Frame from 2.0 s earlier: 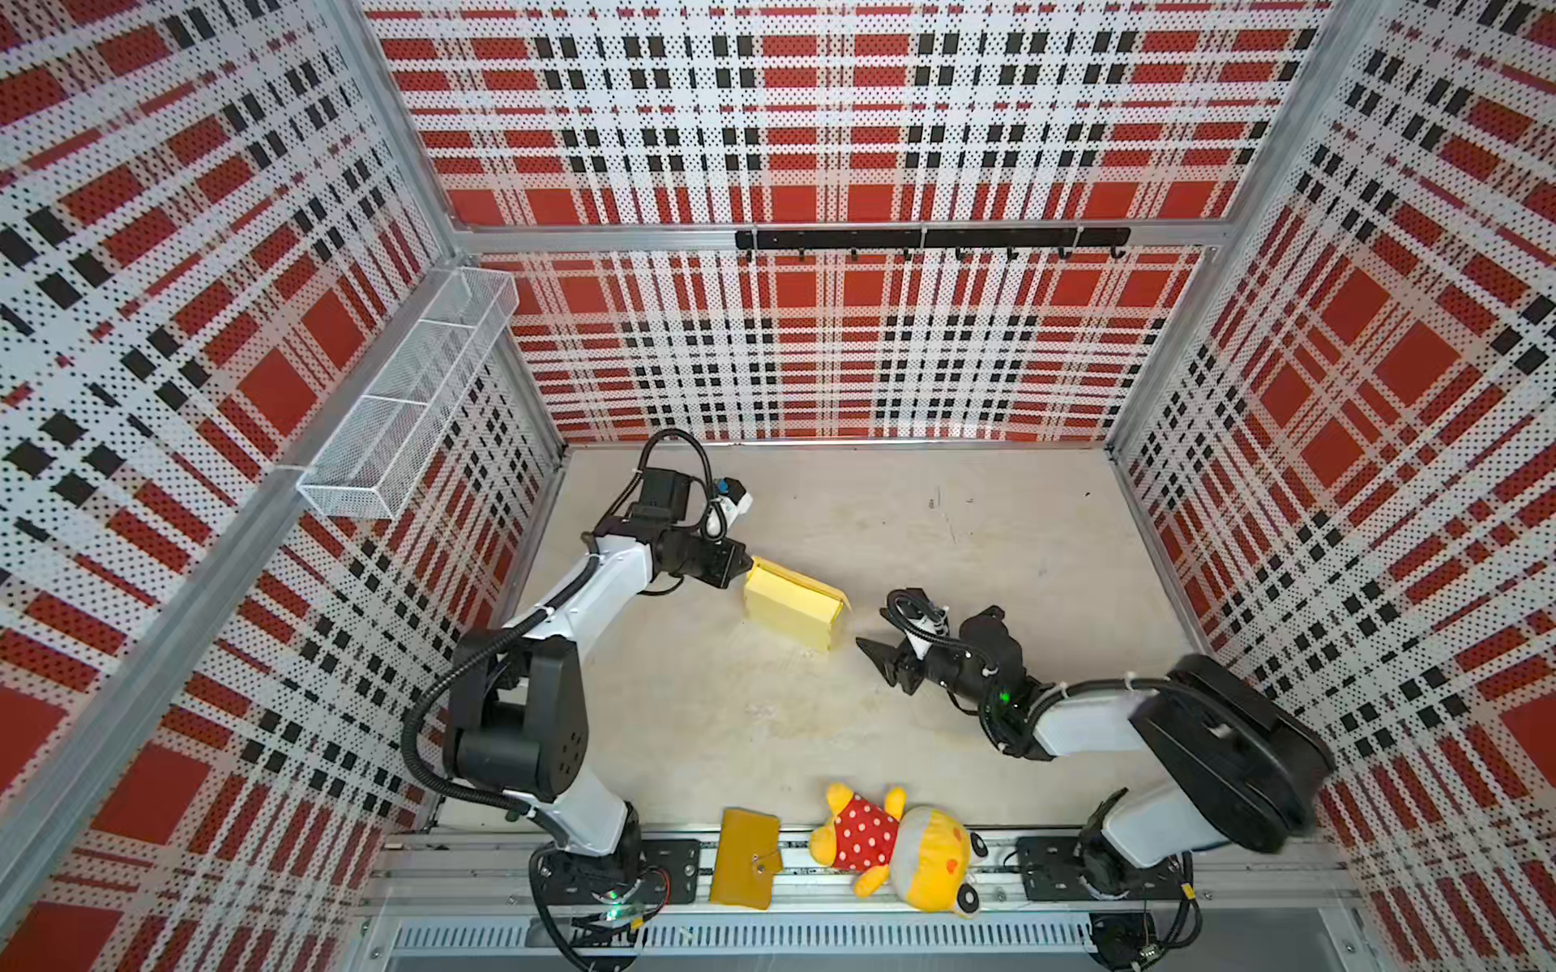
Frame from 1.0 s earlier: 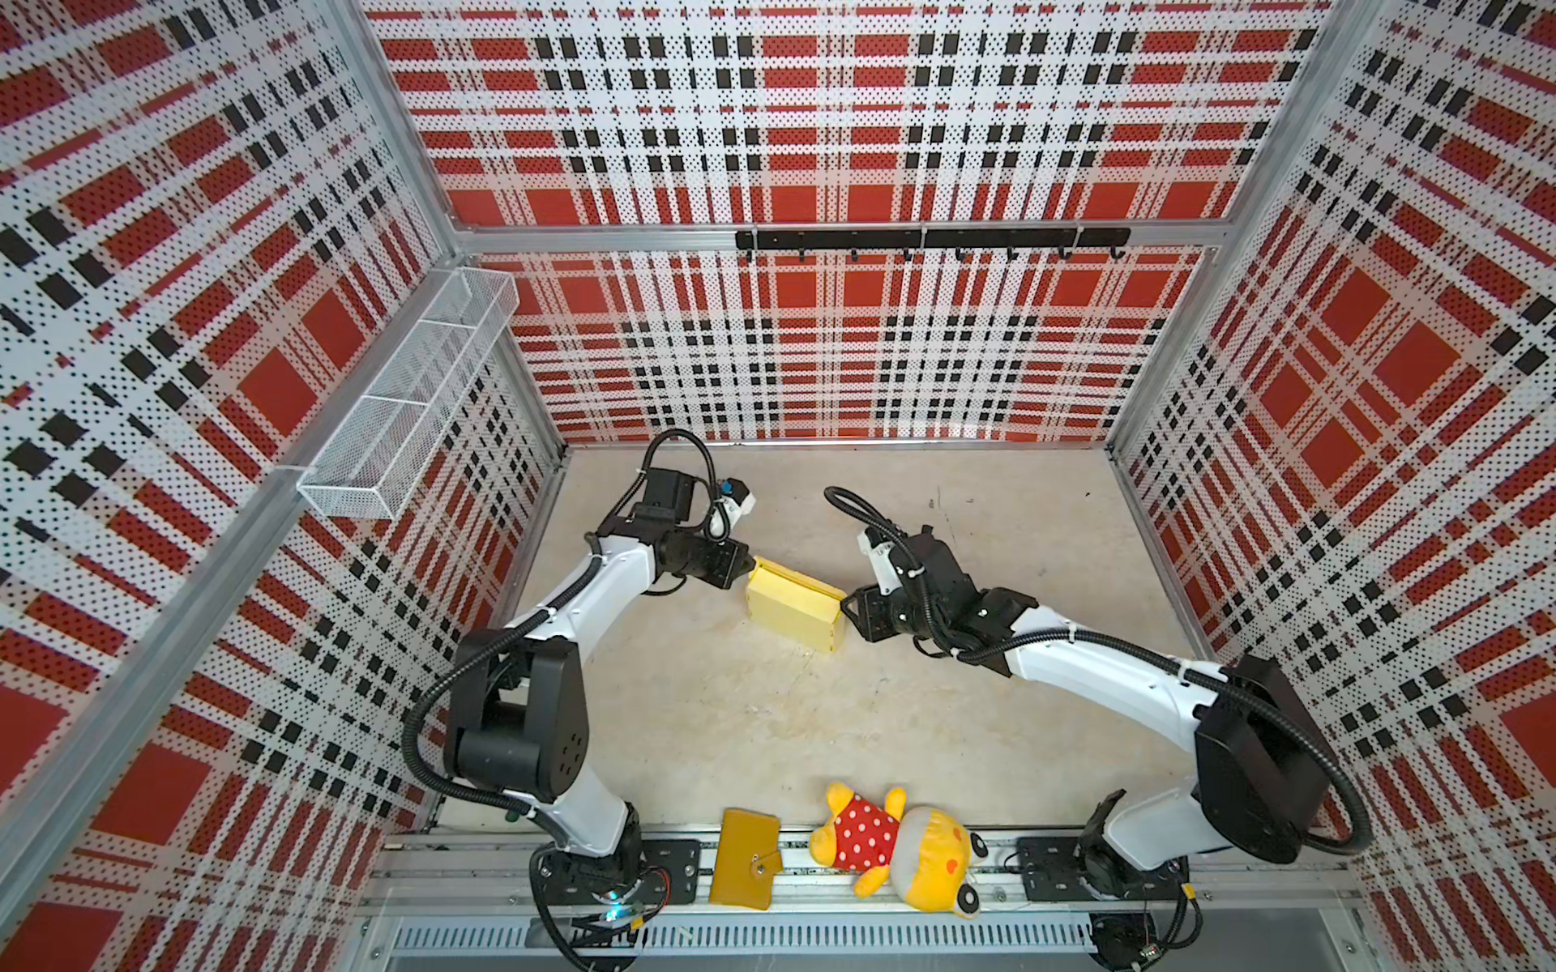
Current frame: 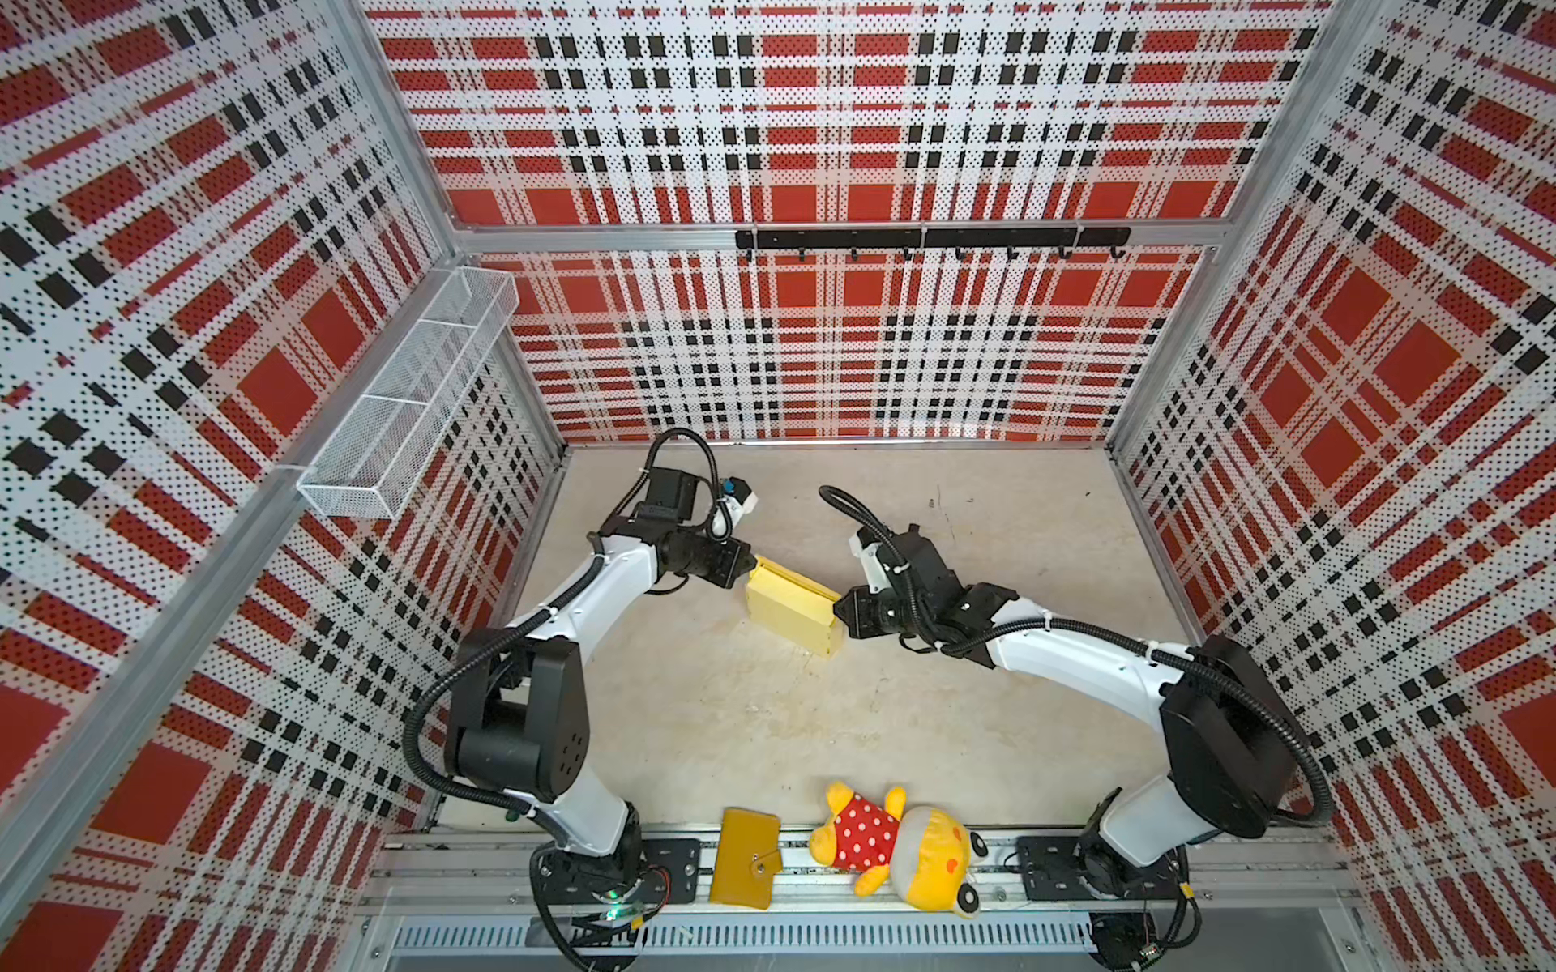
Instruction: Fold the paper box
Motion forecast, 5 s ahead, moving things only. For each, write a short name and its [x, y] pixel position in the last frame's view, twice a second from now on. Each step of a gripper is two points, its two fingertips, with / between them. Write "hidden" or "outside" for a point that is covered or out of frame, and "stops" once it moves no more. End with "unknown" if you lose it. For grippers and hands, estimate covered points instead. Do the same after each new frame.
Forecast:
robot's right gripper: [834, 609]/[839, 609] [835, 605]/[839, 604] [838, 599]/[838, 599] [838, 595]/[838, 595] [837, 592]/[837, 592] [836, 593]/[836, 593] [837, 601]/[838, 601] [837, 598]/[853, 598] [862, 619]/[893, 609] [851, 656]/[879, 627] [833, 632]/[854, 607]

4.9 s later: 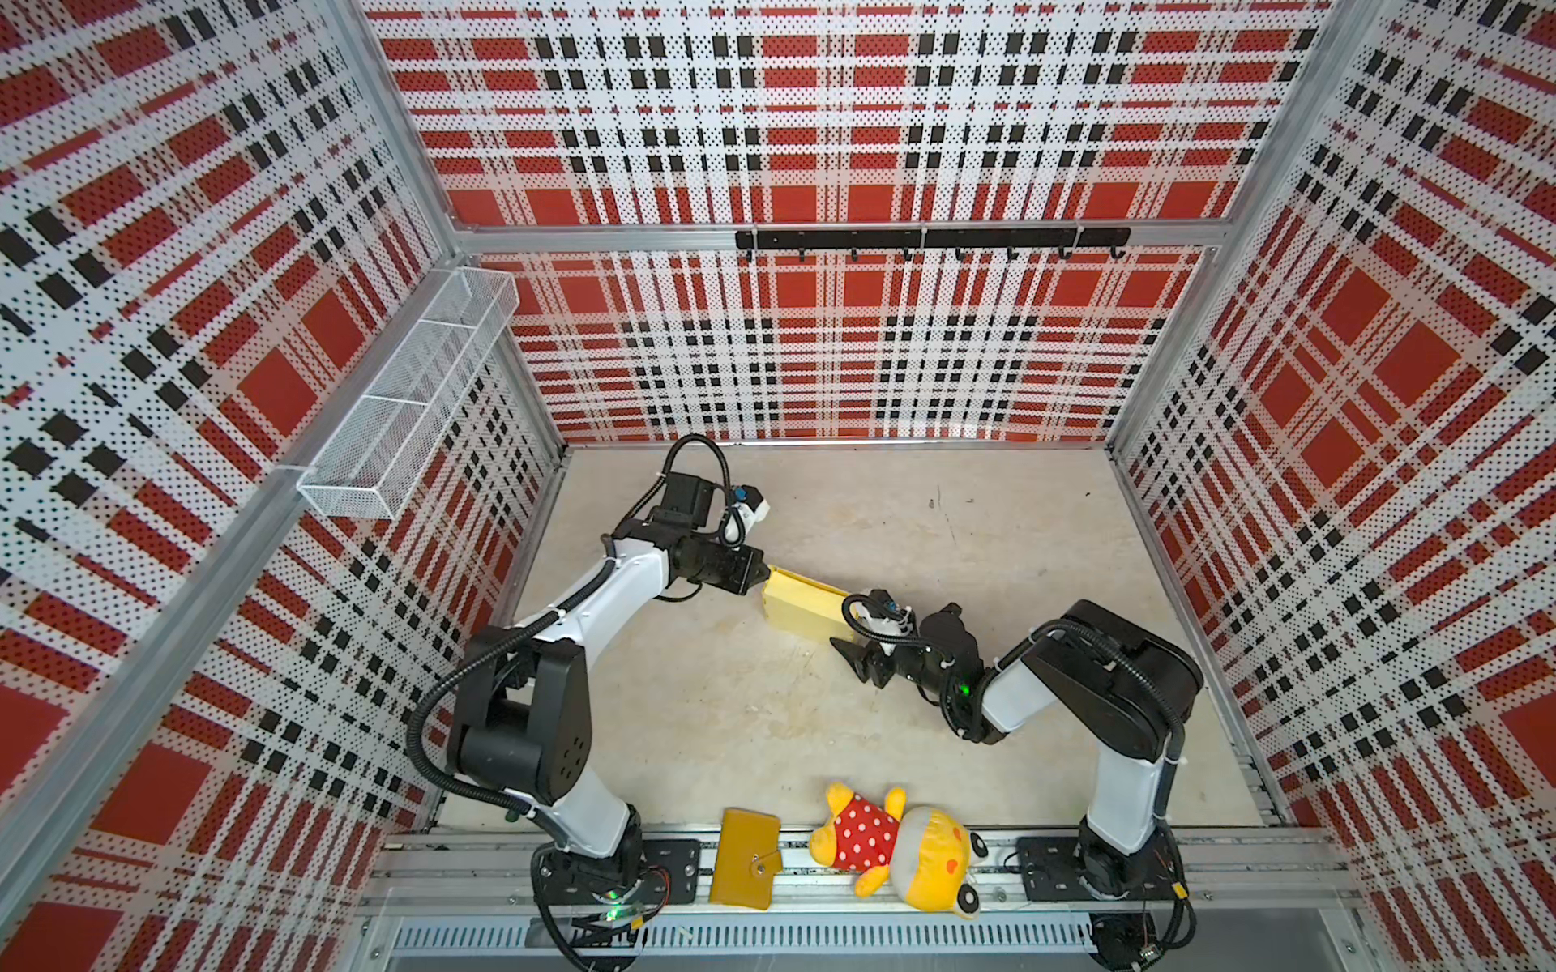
robot's right gripper: [833, 639]/[857, 611] [835, 628]/[850, 608] [836, 631]/[859, 603] [860, 641]/[886, 615] [869, 591]/[896, 582] [851, 598]/[874, 596] [852, 603]/[864, 603] [856, 600]/[858, 600] stops

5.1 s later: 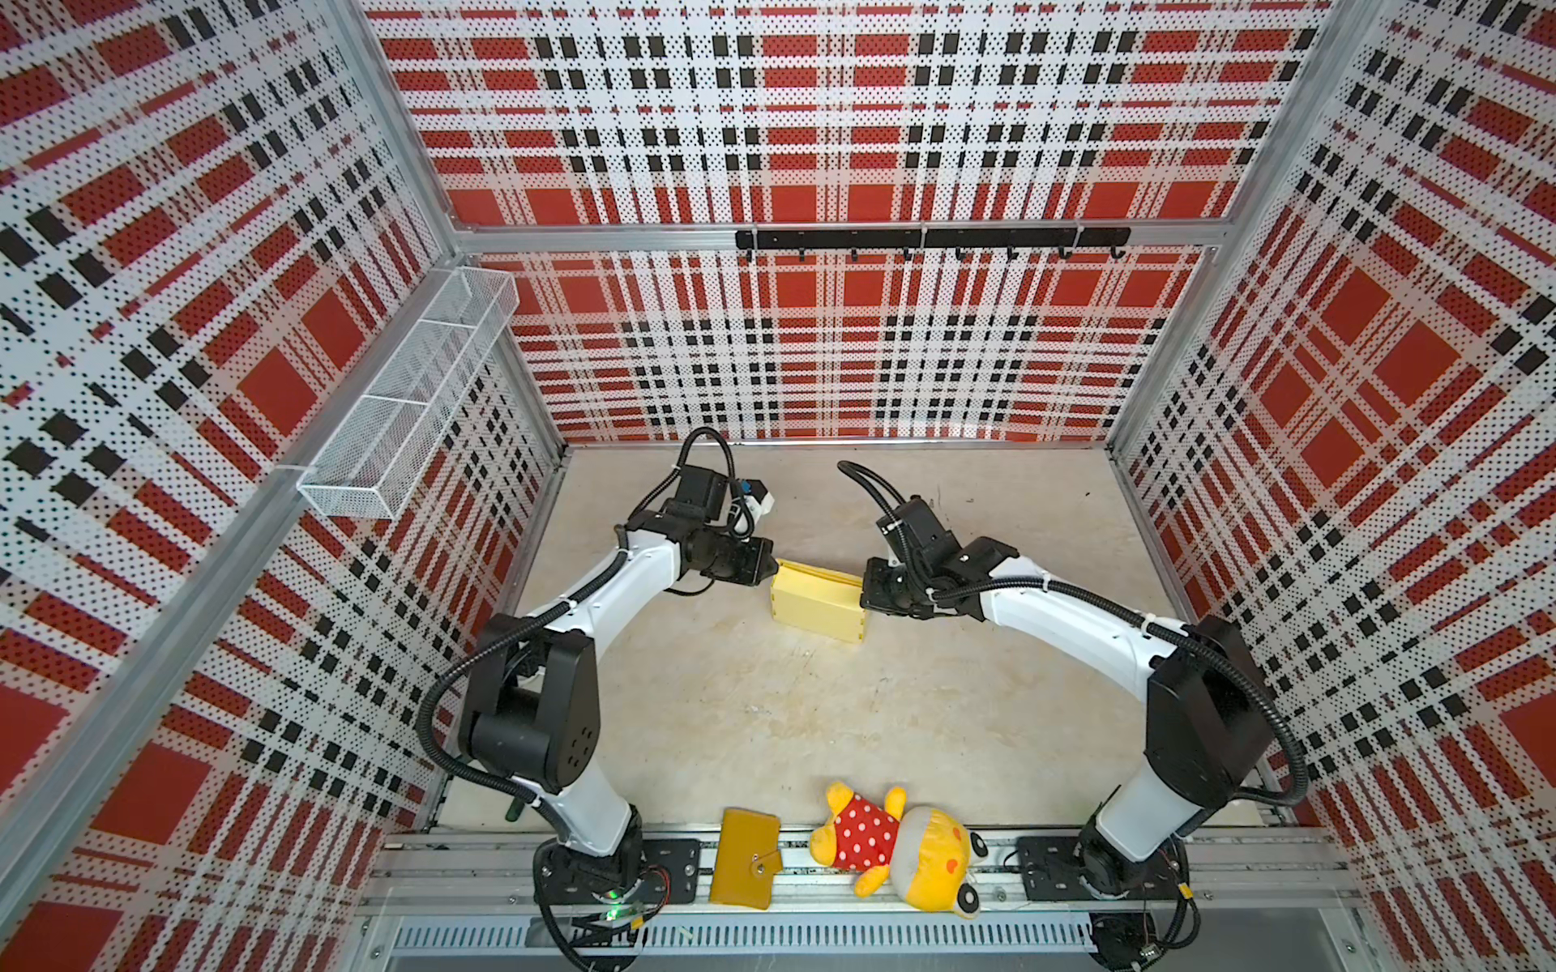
robot's right gripper: [867, 596]/[867, 596] [862, 591]/[862, 591] [863, 594]/[863, 594] [863, 594]/[864, 594] [863, 597]/[866, 597] [863, 600]/[877, 604] [883, 572]/[904, 579] [871, 579]/[893, 586] [868, 582]/[891, 586] [837, 561]/[850, 559] [833, 578]/[842, 576]

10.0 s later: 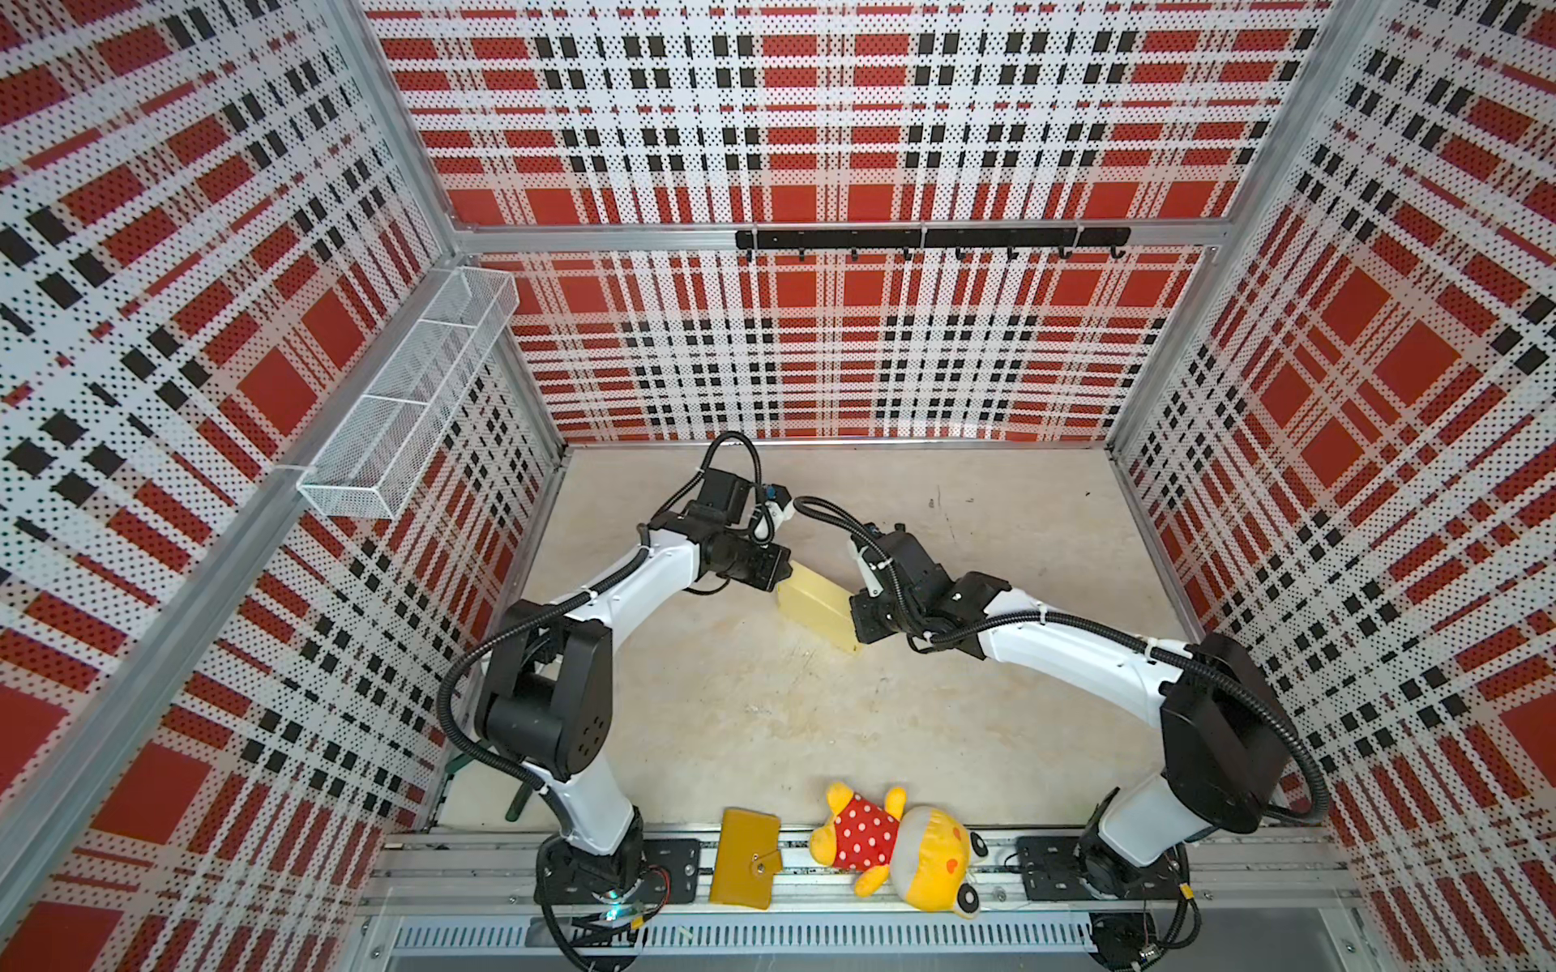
yellow paper box: [819, 605] [819, 605] [819, 607] [821, 607] [824, 605] [826, 605] [829, 602] [831, 598] [851, 586] [856, 591] [860, 597]
robot's left gripper: [789, 574]/[789, 574] [789, 574]/[789, 574] [789, 574]/[789, 574] [772, 567]/[788, 573] [724, 549]/[749, 554] [693, 554]/[731, 557] [689, 552]/[728, 554] [688, 552]/[727, 554] [680, 552]/[719, 551] stops
robot's right gripper: [858, 607]/[858, 607] [858, 610]/[858, 610] [857, 604]/[857, 604] [855, 603]/[862, 600] [830, 572]/[858, 555] [816, 602]/[842, 578] [818, 609]/[835, 592] [826, 604]/[839, 586] [853, 591]/[858, 566] [862, 596]/[862, 570] [866, 614]/[865, 588]

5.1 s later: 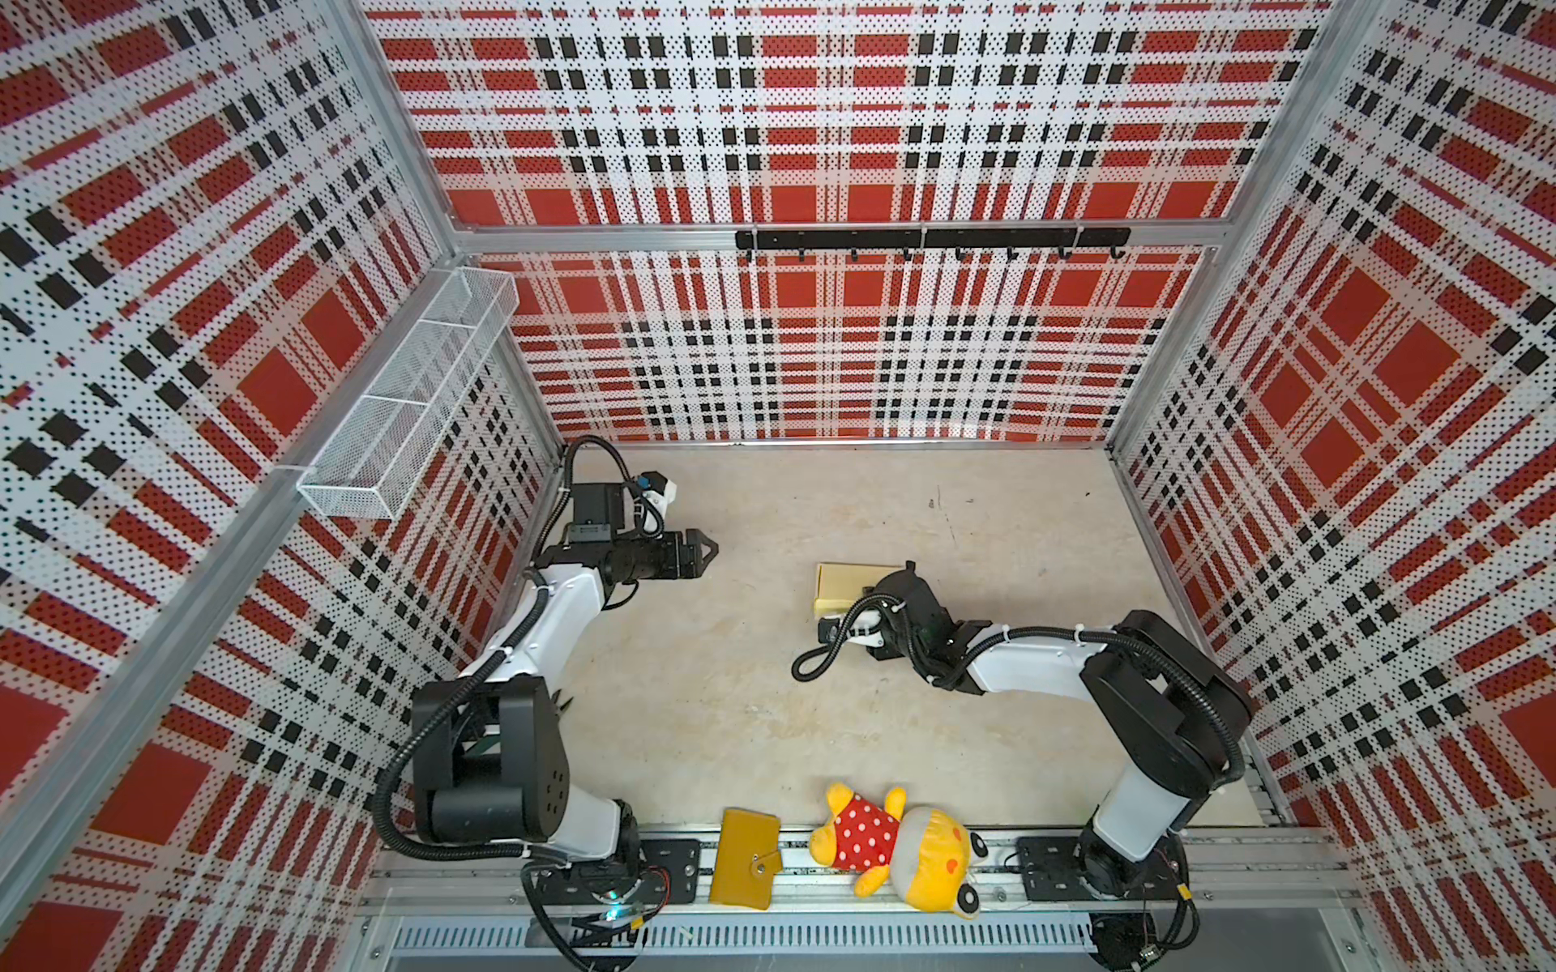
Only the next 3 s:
robot's left gripper: [676, 550]/[715, 549] [673, 549]/[713, 549] [666, 550]/[710, 557] [680, 563]/[727, 582] [666, 548]/[717, 562] [651, 560]/[705, 570] [639, 561]/[695, 565]
robot's right gripper: [868, 622]/[868, 591] [875, 645]/[872, 600] [889, 600]/[908, 543] [958, 560]/[1012, 532] [982, 581]/[1039, 565] [1019, 570]/[1079, 569] [1027, 566]/[1087, 571]

